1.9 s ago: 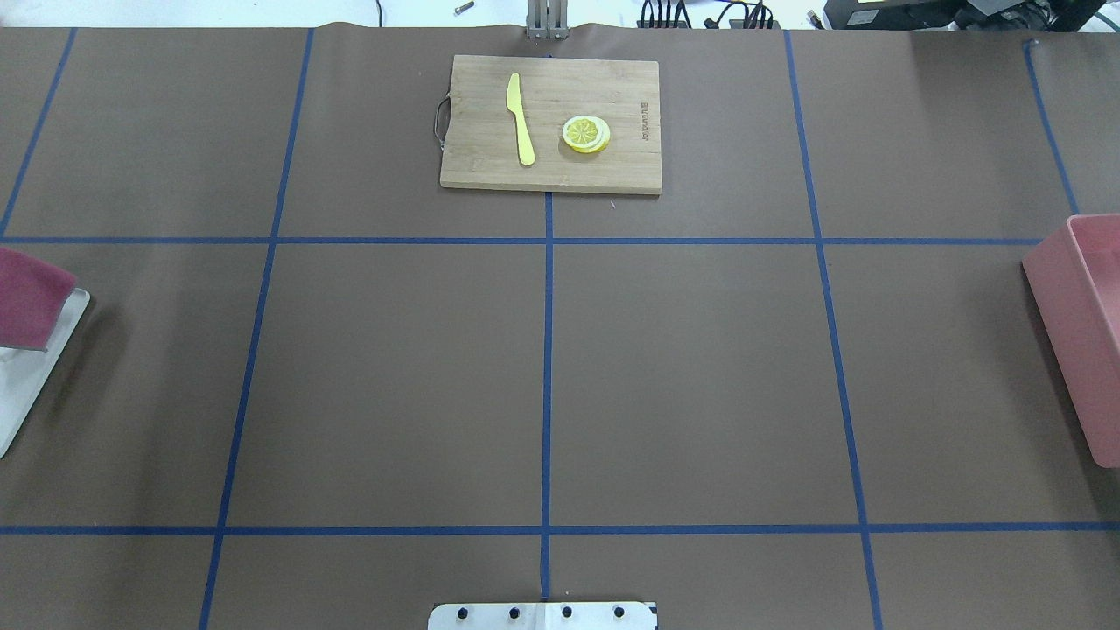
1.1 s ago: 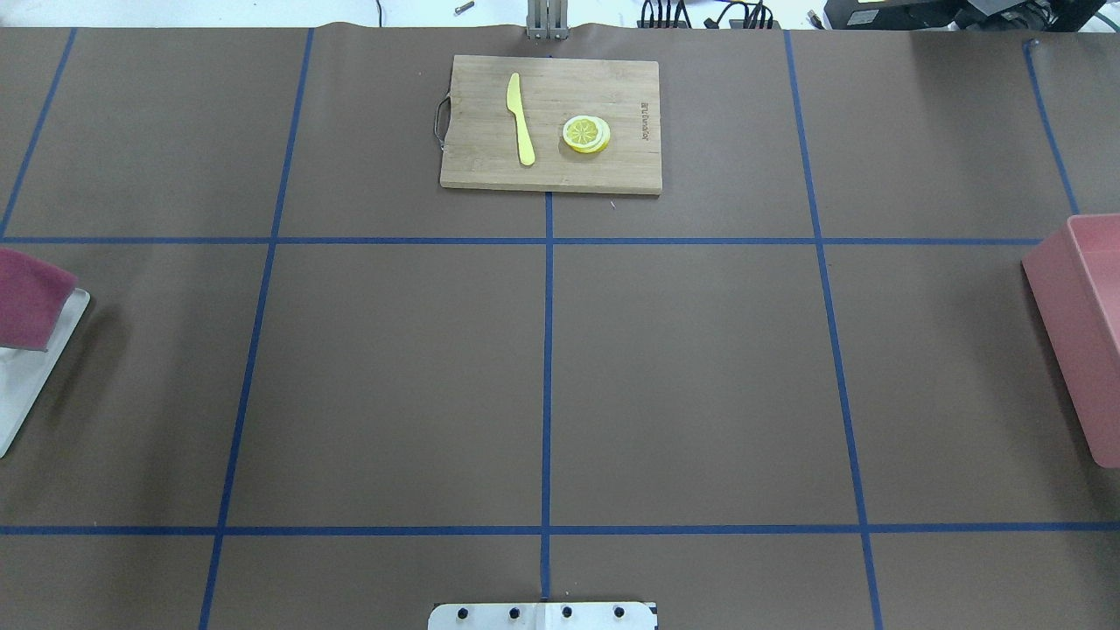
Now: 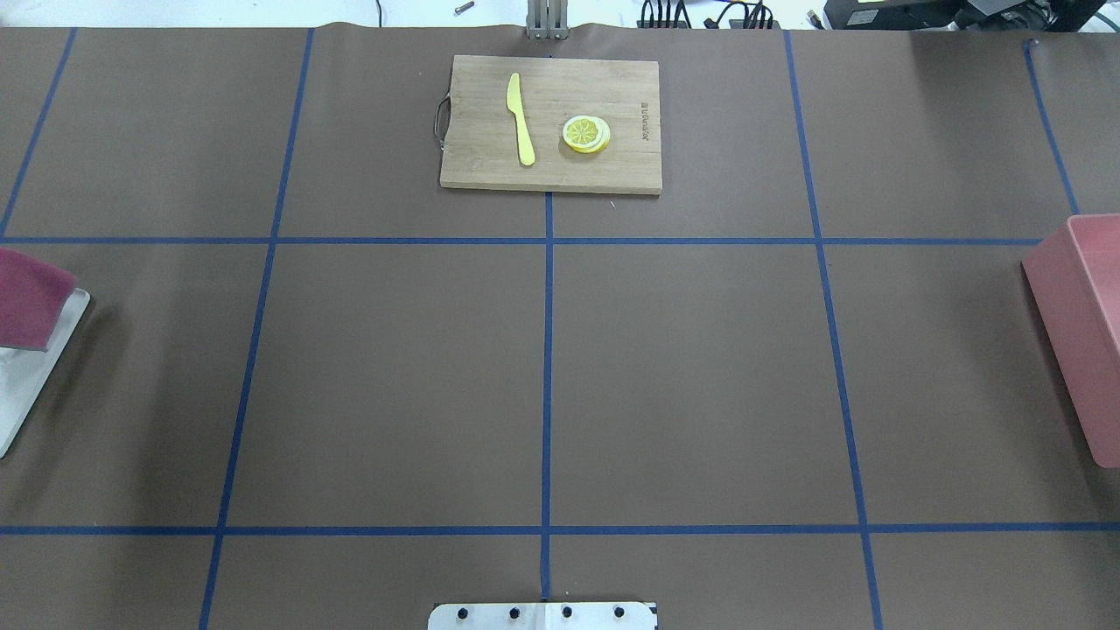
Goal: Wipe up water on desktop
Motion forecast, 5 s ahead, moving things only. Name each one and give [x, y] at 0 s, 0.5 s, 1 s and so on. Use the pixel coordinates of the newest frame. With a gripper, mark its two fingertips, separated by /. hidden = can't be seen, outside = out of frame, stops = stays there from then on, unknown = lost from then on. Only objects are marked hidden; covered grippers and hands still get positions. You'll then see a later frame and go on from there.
pink cloth: [26, 297] [26, 297] [26, 297] [25, 294] [24, 288] [23, 282] [27, 250] [50, 184] [137, 151] [300, 153] [409, 175]
robot's left gripper: outside outside outside outside outside outside outside outside [97, 119]/[98, 118] [280, 123]/[282, 122] [395, 142]/[397, 140]
robot's right gripper: outside outside outside outside outside outside outside [1111, 206]/outside [944, 204]/[1001, 165] [794, 207]/[852, 170] [651, 259]/[711, 214]

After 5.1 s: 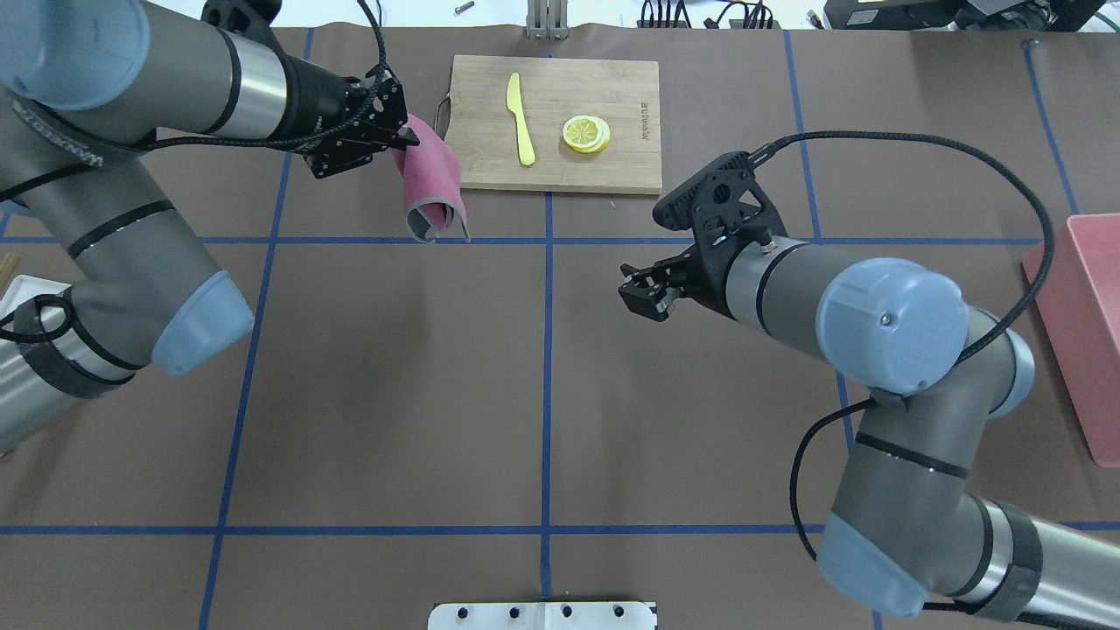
pink cloth: [432, 180] [503, 200] [545, 235] [580, 248] [588, 250] [586, 250] [580, 251] [575, 253] [578, 252] [605, 245] [633, 238]
robot's left gripper: [414, 146]/[416, 144] [489, 161]/[490, 159] [529, 198]/[531, 196] [564, 214]/[566, 212] [573, 215]/[574, 213] [573, 216]/[574, 213] [569, 217]/[571, 215] [566, 217]/[568, 215] [509, 238]/[536, 212] [395, 228]/[455, 189] [213, 179]/[279, 174]
robot's right gripper: [629, 271]/[690, 225] [584, 305]/[646, 257] [583, 308]/[644, 262] [575, 310]/[636, 263] [575, 306]/[626, 267] [585, 297]/[616, 273] [597, 288]/[608, 279] [601, 282]/[603, 281] [604, 266]/[606, 265] [620, 244]/[622, 243] [654, 228]/[656, 226]

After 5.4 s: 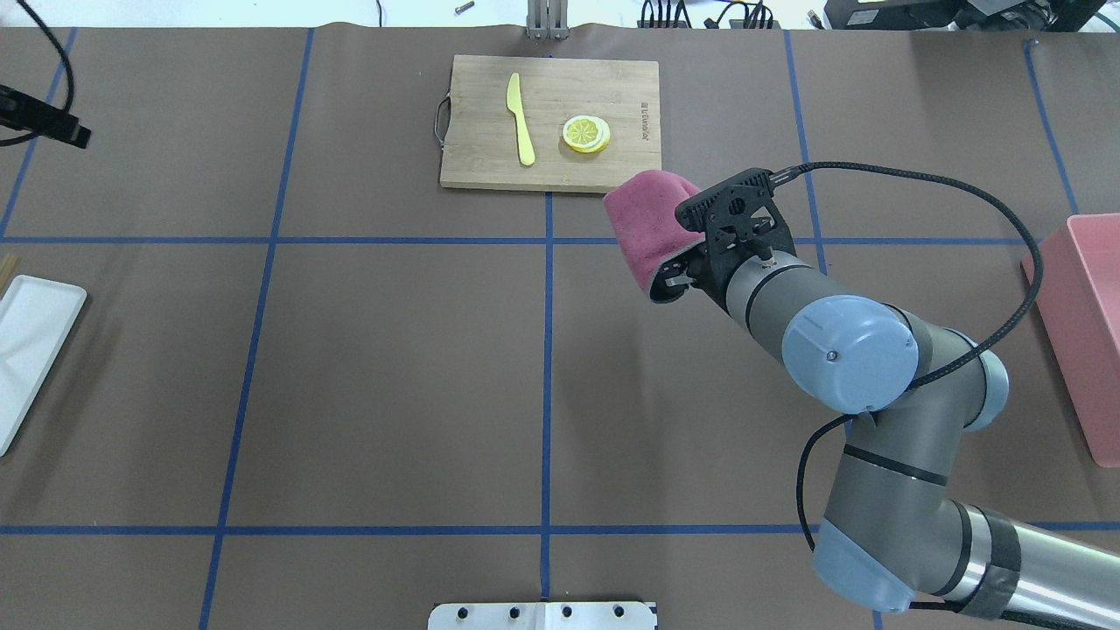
pink cloth: [655, 233] [717, 260] [780, 288] [828, 342] [834, 405] [840, 395] [829, 375] [760, 359] [669, 355] [599, 368] [695, 367]
robot's left gripper: [10, 115]/[82, 141] outside outside outside outside stops
robot's right gripper: [687, 234]/[689, 233] [735, 255]/[736, 254] [817, 287]/[819, 285] [858, 350]/[860, 349] [874, 425]/[875, 423] [885, 409]/[886, 407] [872, 380]/[873, 379] [791, 367]/[792, 366] [691, 370]/[692, 369] [619, 396]/[621, 395] [723, 395]/[724, 394]

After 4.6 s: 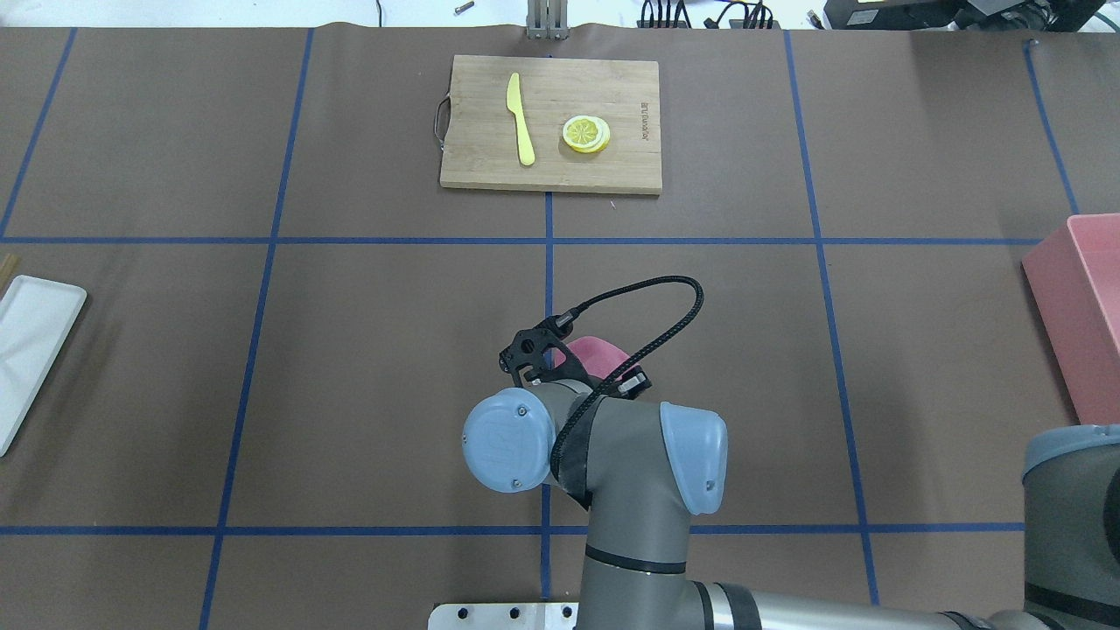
pink cloth: [591, 371] [710, 366] [802, 367] [837, 368] [701, 369] [616, 360] [634, 360] [799, 357] [812, 360] [713, 358] [588, 354]
robot's right gripper: [624, 397]/[626, 396] [744, 394]/[745, 393] [902, 387]/[903, 386] [888, 392]/[890, 391] [732, 399]/[734, 398] [614, 387]/[616, 386] [655, 394]/[657, 393] [839, 391]/[841, 390] [890, 389]/[891, 387] [746, 390]/[747, 389] [607, 385]/[609, 384]

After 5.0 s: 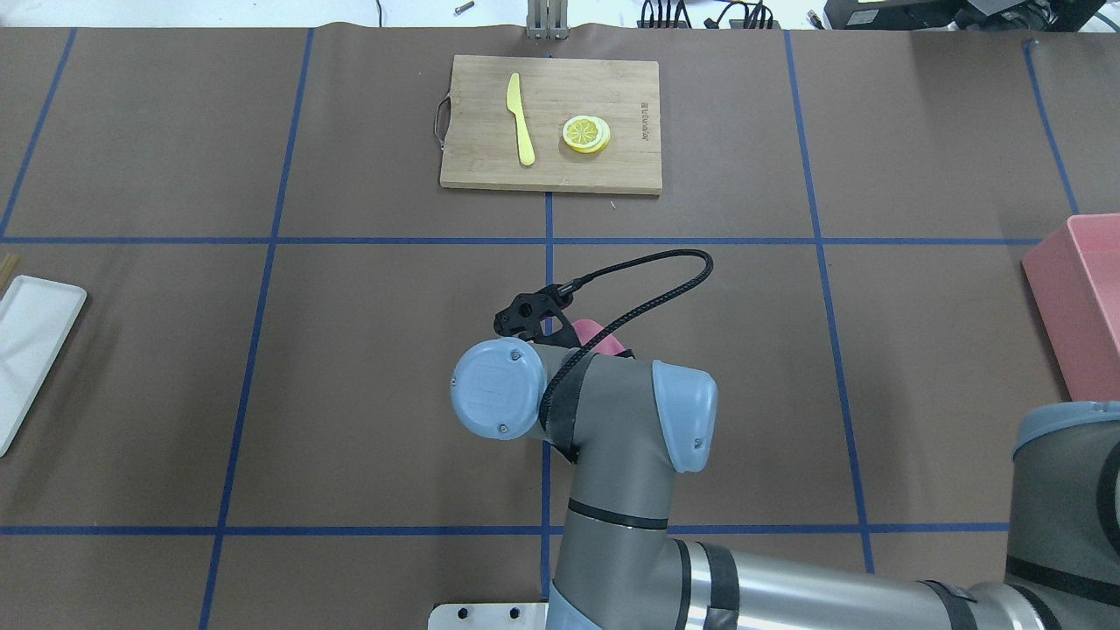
pink cloth: [588, 353] [578, 369] [743, 273] [884, 189] hidden hidden hidden hidden hidden hidden hidden
robot's right gripper: [612, 385]/[614, 384] [601, 362]/[603, 361] [772, 264]/[774, 263] [989, 189]/[992, 188] outside outside outside outside outside outside outside

